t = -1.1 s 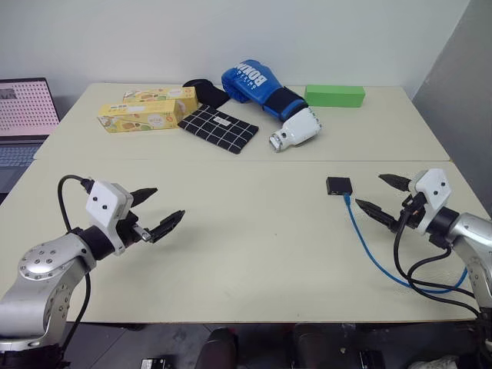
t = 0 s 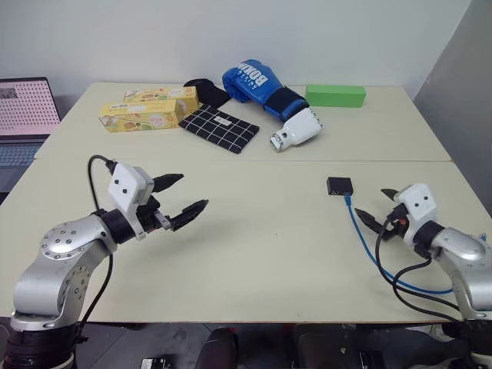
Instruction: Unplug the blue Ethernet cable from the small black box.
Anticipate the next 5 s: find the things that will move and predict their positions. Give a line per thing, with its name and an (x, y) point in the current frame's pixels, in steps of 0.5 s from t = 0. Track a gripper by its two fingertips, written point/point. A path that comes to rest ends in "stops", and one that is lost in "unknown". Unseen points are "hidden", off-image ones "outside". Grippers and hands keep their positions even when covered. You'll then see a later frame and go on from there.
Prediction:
small black box: (339, 186) (336, 186) (332, 187) (297, 188) (243, 199) (238, 201) (238, 204) (241, 211) stops
blue Ethernet cable: (410, 263) (410, 262) (410, 262) (394, 246) (357, 228) (353, 228) (352, 230) (350, 237) stops
left gripper: (184, 175)/(208, 200) (211, 186)/(229, 214) (228, 196)/(241, 227) (237, 203)/(248, 230) (235, 198)/(245, 214) (237, 197)/(242, 206) (237, 201)/(241, 207) (240, 207)/(243, 214) (241, 207)/(245, 217) stops
right gripper: (381, 190)/(354, 208) (366, 194)/(346, 205) (354, 195)/(344, 201) (316, 189)/(313, 193) (263, 187)/(263, 195) (259, 188)/(259, 196) (259, 188)/(259, 202) (266, 190)/(263, 220) (264, 194)/(259, 212) (262, 197)/(258, 212) (262, 203)/(260, 209)

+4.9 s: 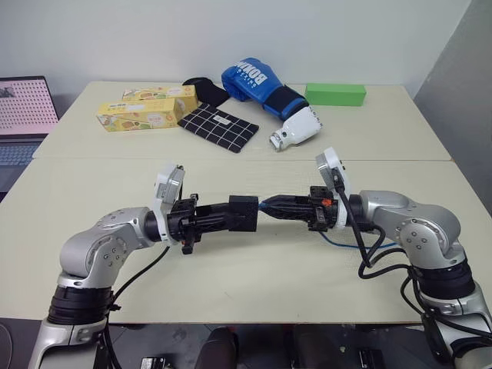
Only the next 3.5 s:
small black box: (243, 214) (244, 217) (231, 215) (203, 202) (177, 193) (154, 186) (150, 189) (148, 191)
blue Ethernet cable: (350, 238) (350, 240) (356, 246) (368, 238) (377, 237) (384, 237) (381, 236) (378, 236)
left gripper: (241, 208)/(245, 218) (243, 211)/(247, 221) (230, 211)/(234, 218) (202, 198)/(208, 205) (175, 189)/(183, 195) (151, 183)/(161, 188) (139, 203)/(160, 207) (132, 216)/(160, 221)
right gripper: (261, 202)/(260, 208) (263, 206)/(261, 212) (281, 207)/(281, 211) (283, 184)/(280, 195) (268, 182)/(263, 202) (255, 184)/(248, 211) (266, 185)/(259, 211) (281, 186)/(272, 211)

